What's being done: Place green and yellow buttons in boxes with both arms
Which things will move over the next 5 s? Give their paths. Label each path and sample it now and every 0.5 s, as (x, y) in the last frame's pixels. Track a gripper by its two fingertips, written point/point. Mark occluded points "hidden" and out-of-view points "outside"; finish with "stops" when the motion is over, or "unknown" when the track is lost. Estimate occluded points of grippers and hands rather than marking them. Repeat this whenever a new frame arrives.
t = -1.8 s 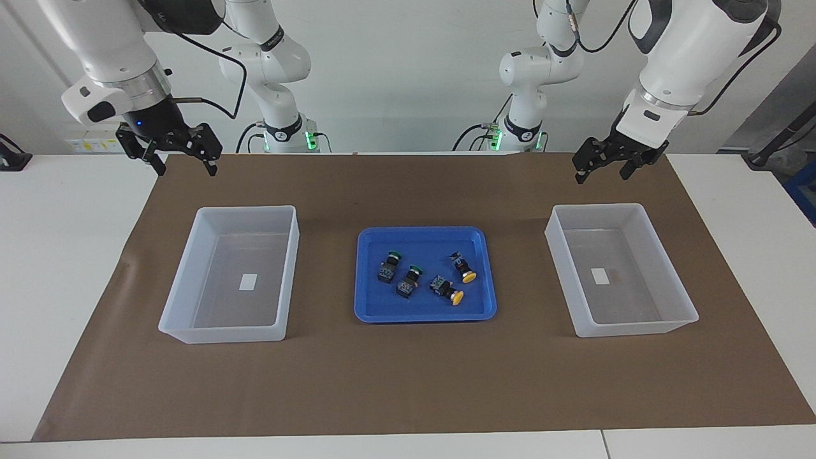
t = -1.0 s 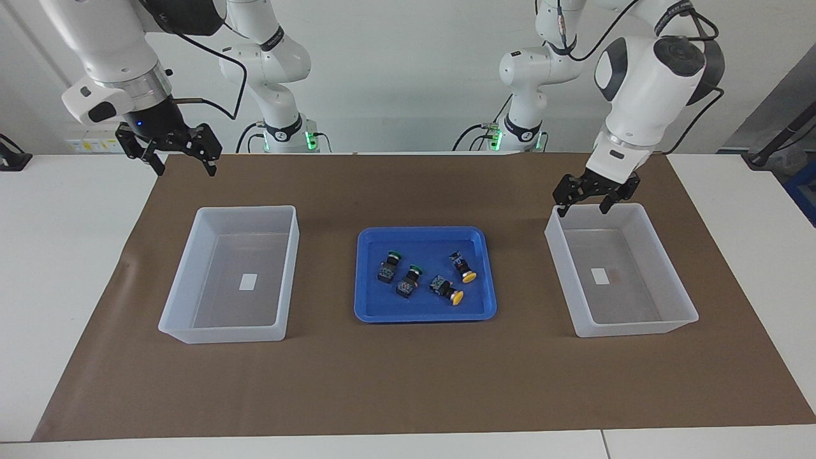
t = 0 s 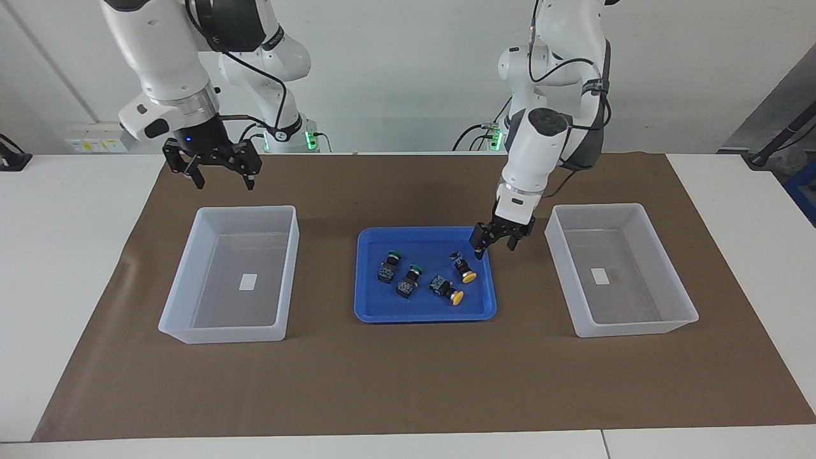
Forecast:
green push button: (389, 266) (389, 266) (389, 266) (389, 266) (389, 266) (389, 266) (387, 265) (341, 256) (280, 272) (232, 291) (235, 297)
yellow push button: (463, 268) (463, 268) (464, 268) (494, 267) (566, 266) (622, 271) (599, 270) (590, 270) stops
robot's left gripper: (481, 258)/(510, 250) (449, 272)/(475, 263) (451, 273)/(464, 268) (468, 275)/(477, 270) (561, 264)/(571, 259) (612, 271)/(623, 269) (594, 277)/(615, 274) (568, 274)/(599, 265) (479, 283)/(503, 267) (444, 295)/(462, 278) (438, 299)/(453, 284)
robot's right gripper: (201, 185)/(247, 186) (268, 214)/(310, 218) (338, 249)/(373, 258) (360, 250)/(393, 258) (369, 253)/(396, 258) (380, 258)/(403, 261) (384, 259)/(398, 261) (348, 240)/(365, 242) (242, 262)/(260, 260) (219, 286)/(236, 282) (210, 288)/(243, 279)

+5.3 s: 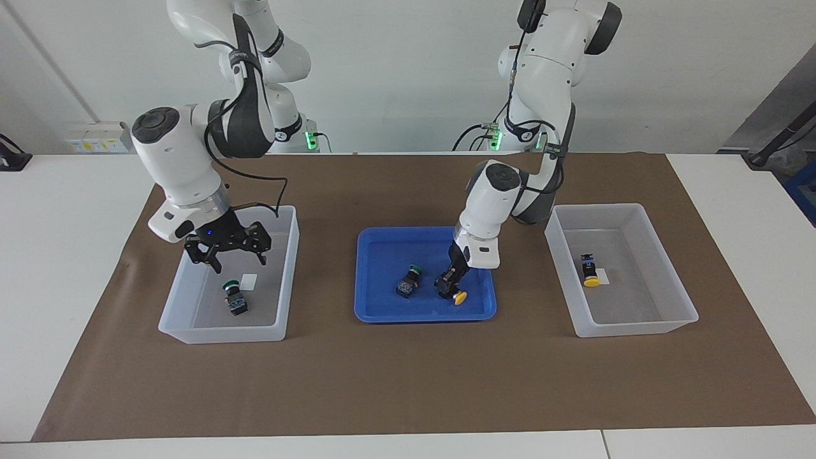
green push button: (409, 280) (409, 280) (409, 280) (409, 280) (407, 280) (376, 269) (327, 250) (257, 254) (253, 258) (262, 262) (263, 263)
yellow push button: (451, 291) (487, 296) (579, 280) (623, 276) (621, 276) (615, 277) stops
robot's left gripper: (443, 298)/(451, 289) (477, 302)/(486, 292) (568, 281)/(580, 273) (623, 274)/(638, 270) (610, 278)/(624, 275) (609, 275)/(634, 271) (609, 250)/(643, 247) (586, 212)/(625, 209) (588, 179)/(631, 175) stops
robot's right gripper: (221, 270)/(263, 263) (306, 260)/(344, 263) (366, 269)/(397, 281) (389, 274)/(420, 285) (394, 282)/(416, 290) (390, 279)/(404, 284) (325, 251)/(343, 252) (242, 258)/(260, 254) (248, 264)/(264, 260) (235, 264)/(272, 257) (205, 242)/(248, 241)

